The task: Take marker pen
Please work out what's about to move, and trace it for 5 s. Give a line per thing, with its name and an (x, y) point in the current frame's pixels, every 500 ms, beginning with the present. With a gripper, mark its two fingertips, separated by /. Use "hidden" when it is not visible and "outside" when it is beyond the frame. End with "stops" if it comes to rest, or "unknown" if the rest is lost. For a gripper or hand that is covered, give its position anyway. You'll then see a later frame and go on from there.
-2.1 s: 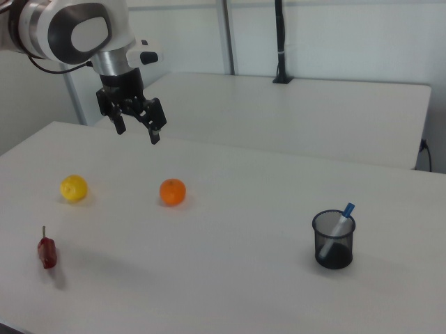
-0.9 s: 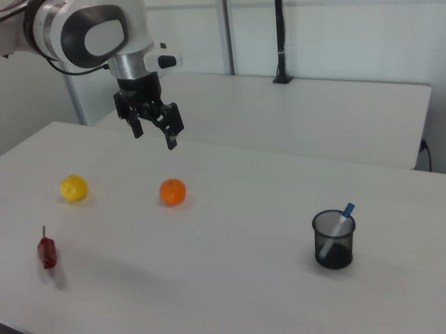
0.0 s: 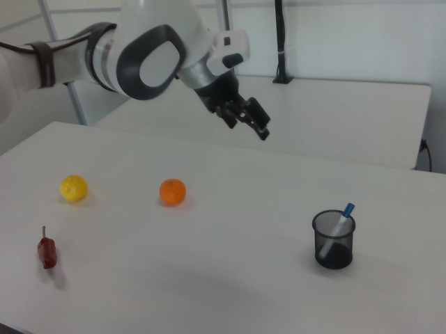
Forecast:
blue and white marker pen: (336, 232) (336, 232) (336, 232) (336, 232) (336, 232) (336, 232) (338, 234) (345, 215) (350, 183) (330, 157) (277, 156)
gripper: (266, 136)/(237, 126) (323, 155)/(296, 142) (354, 179)/(330, 167) (361, 203)/(338, 191) (359, 212)/(337, 200) (359, 217)/(340, 206) (354, 212)/(349, 209) (357, 203)/(352, 200) (365, 161)/(360, 158) (357, 117)/(352, 115) (307, 113)/(302, 110)

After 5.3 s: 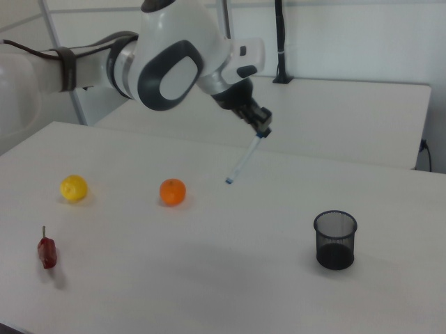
blue and white marker pen: (247, 156) (175, 185) (147, 205) (133, 220) (136, 228) (140, 236) (140, 241) (138, 240) stops
gripper: (269, 133)/(264, 130) (194, 168)/(189, 166) (144, 198)/(138, 196) (150, 206)/(145, 205) (143, 216)/(138, 214) (149, 219)/(136, 215) (159, 209)/(133, 200) (165, 173)/(138, 163) (150, 146)/(121, 135) (146, 137)/(117, 127) (152, 133)/(123, 123)

